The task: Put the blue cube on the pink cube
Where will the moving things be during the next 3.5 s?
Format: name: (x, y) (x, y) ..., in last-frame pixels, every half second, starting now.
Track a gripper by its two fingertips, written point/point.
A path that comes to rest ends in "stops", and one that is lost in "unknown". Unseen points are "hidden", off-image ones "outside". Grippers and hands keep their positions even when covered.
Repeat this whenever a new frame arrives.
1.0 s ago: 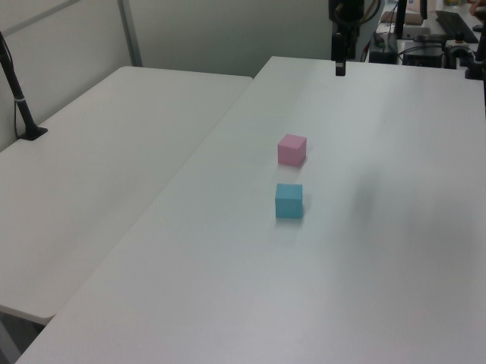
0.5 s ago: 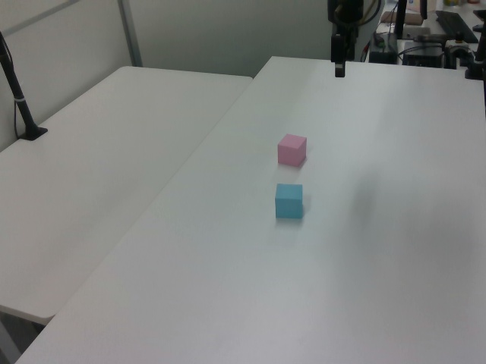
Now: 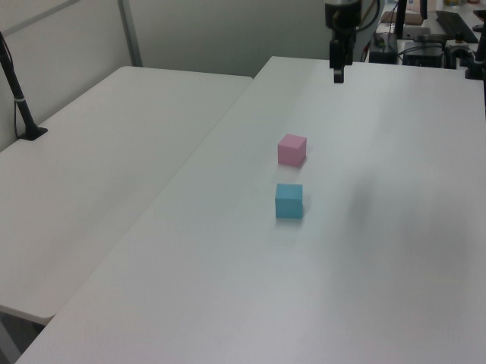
blue cube: (289, 201) (289, 201) (289, 201) (289, 201) (293, 172) (302, 127) (294, 131) (293, 131)
gripper: (347, 67)/(339, 84) (320, 121)/(316, 139) (299, 167)/(294, 187) (294, 188)/(289, 209) (298, 167)/(294, 179) (309, 119)/(302, 129) (301, 124)/(293, 134) (312, 88)/(299, 103)

